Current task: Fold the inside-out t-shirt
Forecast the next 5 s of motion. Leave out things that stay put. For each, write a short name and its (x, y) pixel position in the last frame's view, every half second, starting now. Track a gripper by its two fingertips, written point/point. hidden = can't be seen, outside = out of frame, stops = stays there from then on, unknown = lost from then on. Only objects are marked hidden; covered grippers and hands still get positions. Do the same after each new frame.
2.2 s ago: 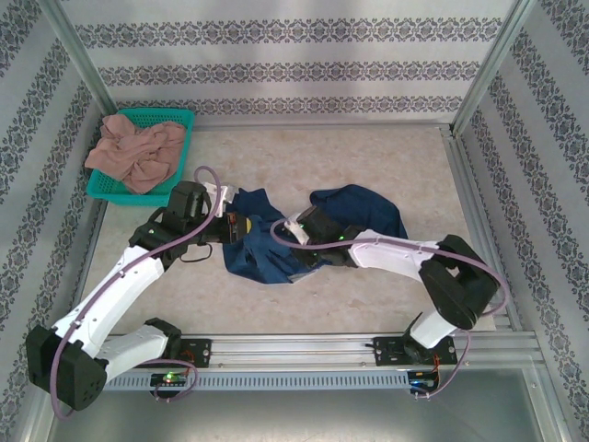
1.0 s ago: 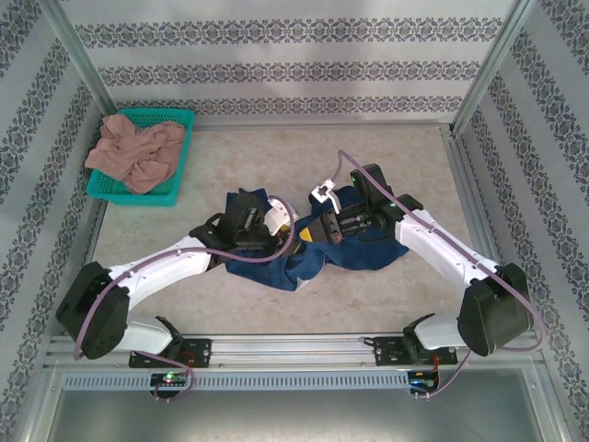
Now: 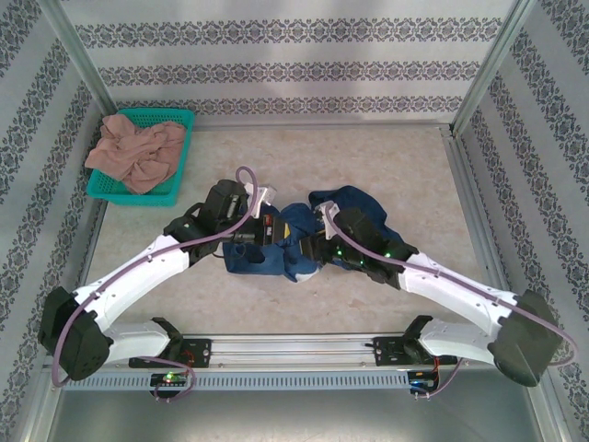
robot's left gripper: (288, 230)/(288, 230) (274, 228)/(280, 228) (264, 232)/(280, 238) (290, 237)/(298, 239) (276, 216)/(276, 216) (278, 213)/(278, 213) (279, 215)/(280, 215) (263, 210)/(263, 210) (248, 220)/(265, 229) (272, 226)/(283, 236) (285, 219)/(285, 219)
robot's right gripper: (302, 242)/(313, 238) (313, 239)/(314, 238) (310, 240)/(310, 239) (311, 239)/(311, 238) (321, 232)/(322, 231) (318, 237)/(332, 228) (288, 235)/(301, 222) (294, 218)/(294, 218) (291, 216)/(291, 216) (293, 219)/(293, 219) (300, 216)/(301, 216)

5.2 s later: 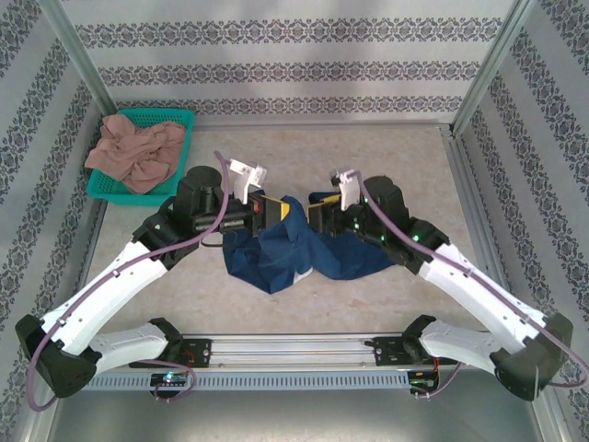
robot's left gripper: (288, 208)/(288, 208) (292, 210)/(292, 210) (267, 209)/(281, 214) (286, 223)/(293, 229) (281, 243)/(282, 243) (279, 252)/(279, 252) (279, 254)/(279, 254) (274, 250)/(274, 250) (265, 238)/(279, 250) (279, 247)/(296, 255) (289, 254)/(300, 262)
robot's right gripper: (307, 210)/(319, 204) (289, 232)/(296, 225) (305, 218)/(305, 217) (301, 227)/(301, 227) (319, 243)/(321, 241) (322, 247)/(335, 242) (294, 240)/(308, 240) (311, 217)/(312, 217) (309, 241)/(310, 241) (314, 235)/(315, 234) (318, 230)/(318, 230)

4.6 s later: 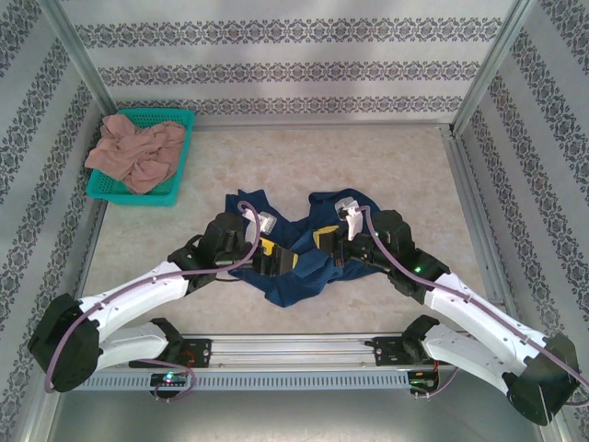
navy blue t-shirt: (306, 246) (306, 246) (306, 245) (306, 242) (306, 240) (280, 223) (279, 231) (283, 237) (283, 237) (283, 237) (271, 186)
robot's left gripper: (279, 248)/(297, 258) (294, 256)/(300, 261) (283, 245)/(284, 245) (235, 206)/(236, 206) (225, 205)/(225, 205) (168, 152)/(168, 152) (178, 209)/(178, 209) (184, 217)/(185, 217) (187, 214)/(187, 214) (187, 214)/(187, 214) (136, 138)/(136, 138)
robot's right gripper: (315, 235)/(316, 234) (318, 230)/(318, 230) (345, 213)/(366, 214) (364, 233)/(388, 238) (384, 230)/(384, 230) (403, 186)/(404, 186) (359, 261)/(370, 264) (358, 246)/(372, 251) (354, 270)/(368, 274) (357, 272)/(358, 272) (422, 147)/(422, 147)

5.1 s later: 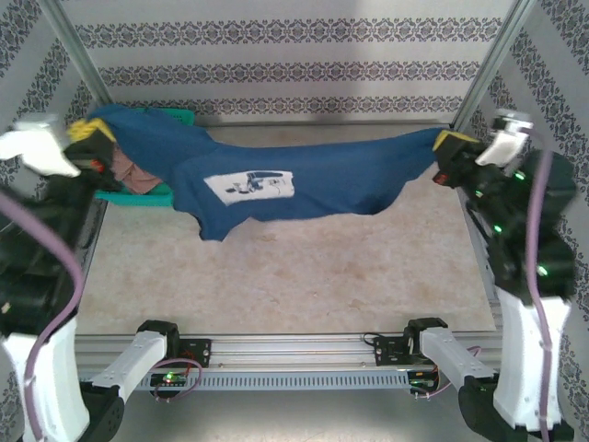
navy blue t-shirt: (269, 174) (273, 195) (289, 207) (279, 226) (276, 226) (277, 211) (281, 201) stops
robot's left gripper: (101, 119)/(102, 119) (45, 45)/(46, 45) (195, 58)/(206, 60) (203, 124)/(229, 120) (232, 258)/(257, 258) (236, 232)/(260, 229) (236, 202)/(260, 199) (288, 224)/(309, 234) (342, 213)/(352, 228) (345, 236)/(345, 236) (336, 239)/(337, 240)
robot's right gripper: (443, 135)/(444, 135) (528, 132)/(530, 132) (412, 90)/(418, 91) (371, 163)/(391, 166) (365, 276)/(383, 279) (375, 245)/(376, 245) (379, 226)/(386, 228) (365, 240)/(377, 243) (377, 233)/(380, 235) (392, 228)/(397, 229) (369, 242)/(385, 248)

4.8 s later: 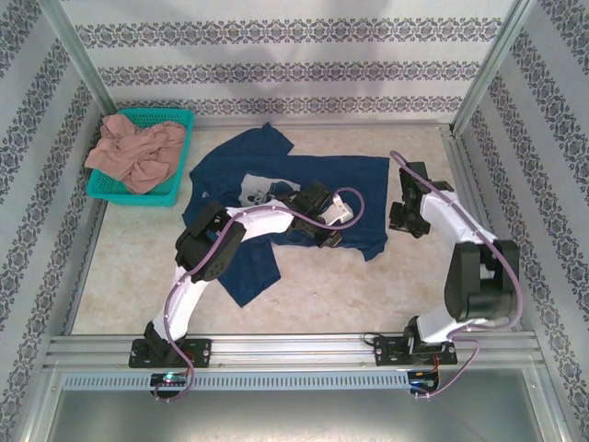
robot's right gripper: (397, 227)/(409, 230) (367, 251)/(380, 257) (399, 239)/(401, 239) (391, 240)/(408, 245) (378, 233)/(394, 238) (371, 221)/(386, 225) (374, 222)/(387, 231) (373, 225)/(380, 231) (375, 221)/(380, 224) (377, 221)/(380, 223) (383, 218)/(383, 219)

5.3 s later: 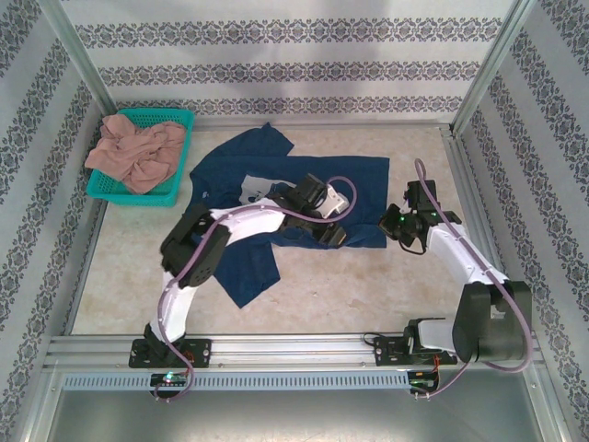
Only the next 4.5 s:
navy blue t-shirt: (281, 205) (281, 205) (281, 205) (280, 205) (281, 199) (287, 191) (289, 223) (287, 230) (279, 200) (274, 182)
robot's left gripper: (332, 228)/(341, 236) (246, 265)/(266, 270) (230, 300)/(247, 303) (234, 301)/(234, 301) (229, 252)/(229, 252) (159, 154)/(159, 154) (77, 73)/(77, 73) (204, 95)/(205, 95) (221, 147)/(245, 143) (240, 196)/(264, 192)
robot's right gripper: (381, 225)/(381, 226) (376, 224)/(376, 224) (373, 223)/(374, 223) (375, 224)/(375, 225) (372, 226)/(373, 226) (439, 162)/(440, 162) (519, 159)/(520, 159) (409, 137)/(410, 137) (363, 160)/(380, 164) (363, 186)/(378, 192)

